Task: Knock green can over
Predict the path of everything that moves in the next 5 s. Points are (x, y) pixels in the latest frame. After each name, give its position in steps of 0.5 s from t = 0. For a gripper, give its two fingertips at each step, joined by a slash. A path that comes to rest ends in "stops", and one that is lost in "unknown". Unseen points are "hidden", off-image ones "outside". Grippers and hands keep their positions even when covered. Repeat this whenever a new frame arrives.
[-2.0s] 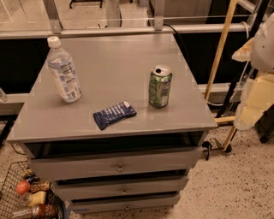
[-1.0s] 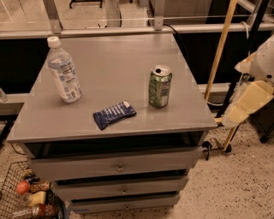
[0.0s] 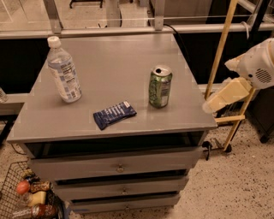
green soda can: (160, 87) (160, 87) (160, 87) (160, 87) (160, 87) (160, 87) (160, 87) (160, 84) (163, 80) (165, 72) (163, 76)
robot gripper: (205, 109)/(225, 64) (188, 106)/(210, 63) (176, 104)/(198, 65) (167, 103)/(192, 67) (159, 100)/(187, 68) (151, 96)/(179, 68) (144, 92)/(167, 69) (147, 85)/(158, 73) (150, 81)/(160, 70) (154, 77)/(160, 64) (154, 86)/(155, 70)

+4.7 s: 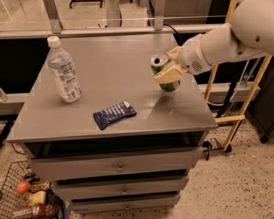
green soda can: (165, 72) (162, 78) (161, 83) (161, 88) (162, 92) (163, 95) (163, 96) (164, 97) (165, 99) (160, 95) (158, 93)
robot gripper: (155, 79)/(159, 64) (154, 90)/(153, 72) (155, 98)/(151, 77) (156, 104)/(150, 82) (160, 108)/(152, 86) (162, 110)/(153, 89) (163, 112)/(153, 90) (164, 113)/(152, 90) (167, 116)/(149, 88) (176, 121)/(142, 82) (184, 121)/(148, 77)

